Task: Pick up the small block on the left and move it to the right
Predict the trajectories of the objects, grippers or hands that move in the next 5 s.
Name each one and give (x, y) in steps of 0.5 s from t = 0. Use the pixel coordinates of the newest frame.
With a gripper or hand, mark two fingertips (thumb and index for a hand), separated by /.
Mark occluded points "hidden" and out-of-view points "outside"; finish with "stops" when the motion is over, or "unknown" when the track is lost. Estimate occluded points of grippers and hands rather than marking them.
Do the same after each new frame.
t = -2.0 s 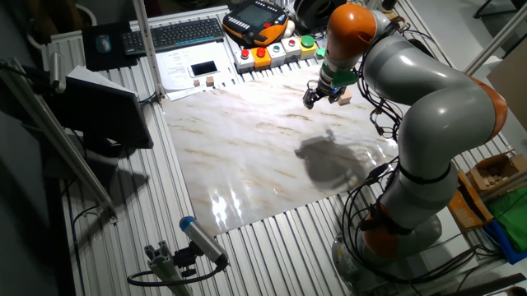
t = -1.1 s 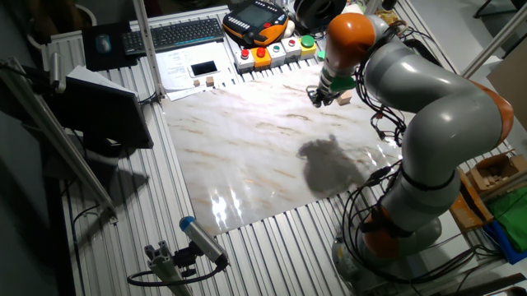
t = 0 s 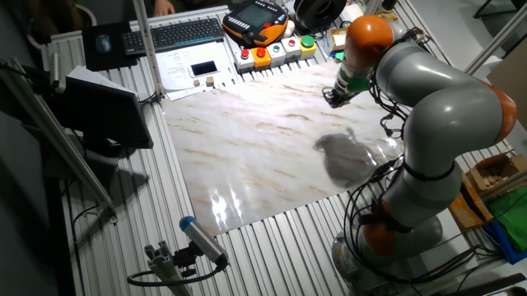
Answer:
gripper: (334, 105)/(334, 105) (341, 106)/(341, 106) (346, 102)/(346, 102) (346, 101)/(346, 101) (346, 101)/(346, 101) (346, 101)/(346, 101) (350, 99)/(350, 99) (349, 96)/(350, 95) (343, 95)/(354, 93) (340, 94)/(358, 90) (339, 95)/(357, 91)

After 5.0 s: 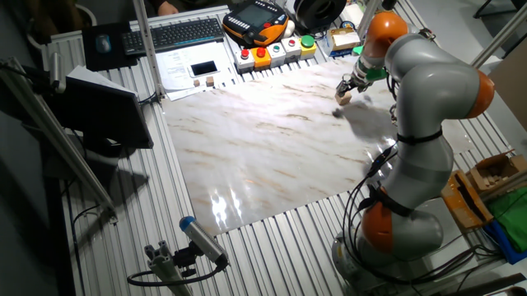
gripper: (339, 95)/(358, 91) (339, 96)/(357, 91) (338, 97)/(356, 91) (338, 97)/(355, 92) (337, 97)/(354, 92) (336, 97)/(353, 92) (335, 98)/(352, 92) (334, 99)/(351, 93) stops

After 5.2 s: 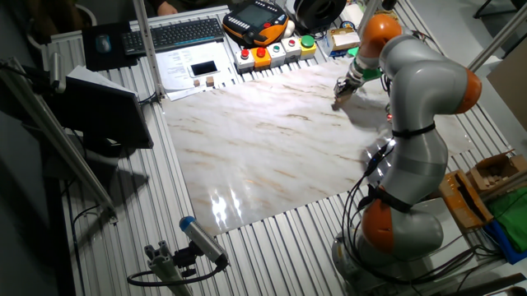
small wooden block: (343, 95) (340, 92) (336, 95) (330, 98) (326, 99) (326, 99) (325, 99) (315, 99) (304, 102) (293, 107) (286, 112)
gripper: (337, 96)/(348, 93) (335, 93)/(346, 91) (330, 96)/(342, 93) (324, 100)/(336, 98) (320, 101)/(331, 98) (319, 101)/(331, 98) (319, 101)/(331, 98) (309, 100)/(322, 98) (298, 102)/(310, 101) (286, 108)/(298, 107) (278, 113)/(291, 111)

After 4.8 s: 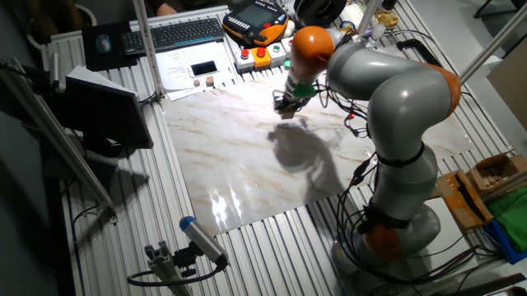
small wooden block: (287, 111) (285, 113) (285, 113) (280, 114) (271, 117) (265, 120) (262, 123) stops
gripper: (280, 112)/(292, 110) (278, 113)/(291, 112) (278, 114)/(291, 111) (274, 115)/(287, 113) (262, 118)/(275, 116) (257, 120)/(269, 118) (254, 123)/(267, 120) stops

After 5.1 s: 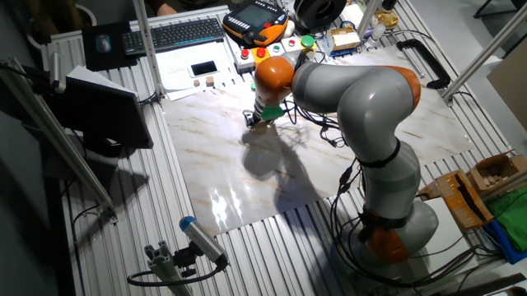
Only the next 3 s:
human hand: (176, 12)/(170, 15) (176, 12)/(170, 15) (176, 12)/(170, 15) (176, 12)/(170, 15) (176, 11)/(175, 13) (178, 16)/(185, 18) (184, 26)/(191, 29)
gripper: (252, 125)/(266, 122) (252, 123)/(266, 120) (257, 118)/(270, 115) (269, 110)/(278, 108) (286, 102)/(289, 101) (290, 102)/(290, 102) (290, 102)/(291, 102)

